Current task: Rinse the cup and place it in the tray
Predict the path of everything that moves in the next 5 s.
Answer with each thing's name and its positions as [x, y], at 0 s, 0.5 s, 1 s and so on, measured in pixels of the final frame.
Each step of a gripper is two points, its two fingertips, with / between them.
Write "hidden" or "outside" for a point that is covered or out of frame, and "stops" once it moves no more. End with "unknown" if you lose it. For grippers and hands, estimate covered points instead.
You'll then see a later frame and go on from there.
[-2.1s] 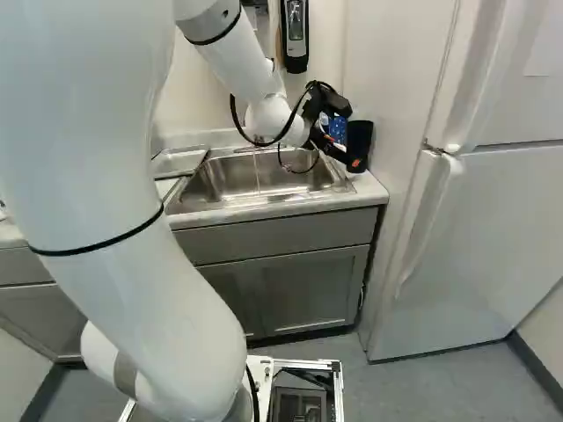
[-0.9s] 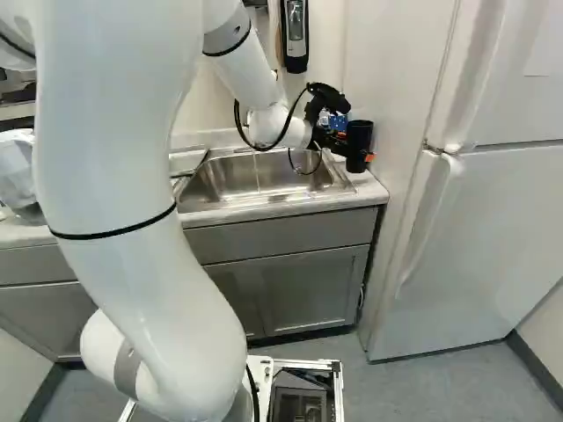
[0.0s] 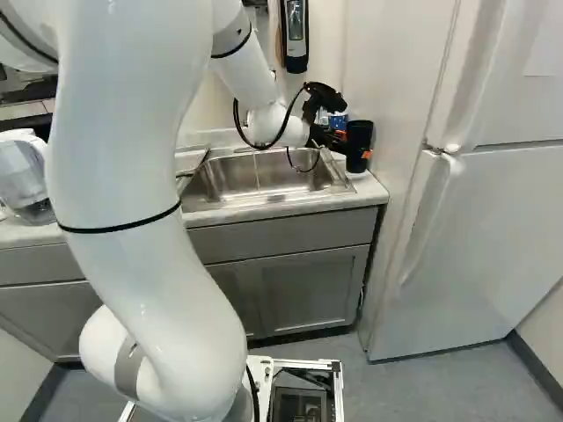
black cup: [358, 146] [360, 145] [356, 134] [347, 123] [338, 117] [328, 117] [322, 119] [321, 120] [320, 121] [318, 122] [315, 124]
robot gripper: [369, 155]/[355, 141] [368, 150]/[359, 143] [366, 141]/[355, 134] [357, 129]/[346, 122] [348, 122]/[336, 115] [339, 121]/[325, 114] [332, 124]/[318, 117] [332, 124]/[316, 118] [330, 123]/[313, 119] [328, 123]/[310, 120] [324, 122]/[306, 121]

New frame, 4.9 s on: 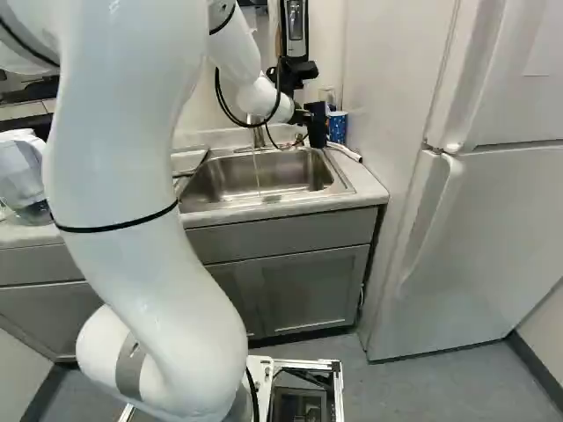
black cup: [316, 124] [312, 126] [312, 128] [313, 130] [314, 132] [312, 134] [310, 136] [309, 136] [308, 134] [308, 130] [308, 127]
robot gripper: [325, 122]/[307, 120] [321, 123]/[303, 123] [322, 125]/[304, 124] [323, 127]/[305, 127] [323, 130]/[305, 129] [322, 132]/[303, 130] [320, 134]/[302, 131] [319, 134]/[300, 130] [318, 133]/[299, 128] [318, 129]/[300, 124] [318, 126]/[299, 123]

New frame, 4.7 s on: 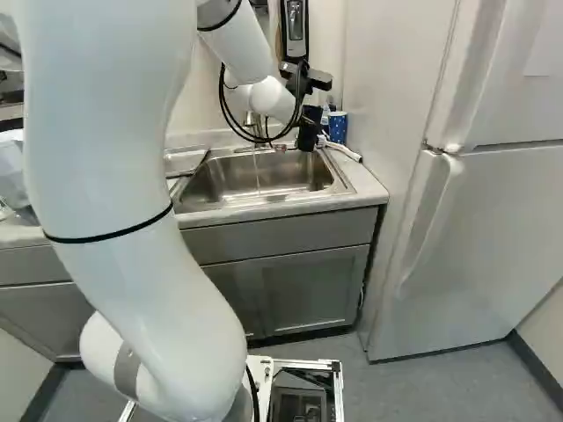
black cup: [309, 128] [308, 126] [307, 124] [306, 119] [305, 119] [302, 122] [300, 123] [298, 127] [297, 133] [294, 139] [289, 143]
robot gripper: [318, 127]/[300, 123] [317, 124]/[299, 122] [316, 121]/[297, 121] [315, 116]/[297, 117] [313, 117]/[295, 118] [311, 120]/[293, 120] [309, 121]/[290, 122] [307, 124]/[288, 125] [305, 131]/[287, 132] [303, 136]/[284, 137] [299, 141]/[280, 142]

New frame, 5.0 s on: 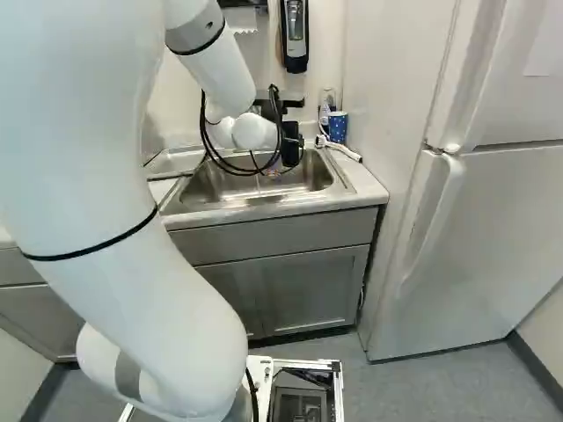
black cup: [289, 143] [287, 149] [284, 154] [276, 156] [267, 157] [258, 158] stops
robot gripper: [299, 141]/[280, 142] [297, 146]/[278, 147] [293, 151]/[275, 152] [286, 152]/[267, 153] [276, 154]/[257, 155] [267, 155]/[248, 156] stops

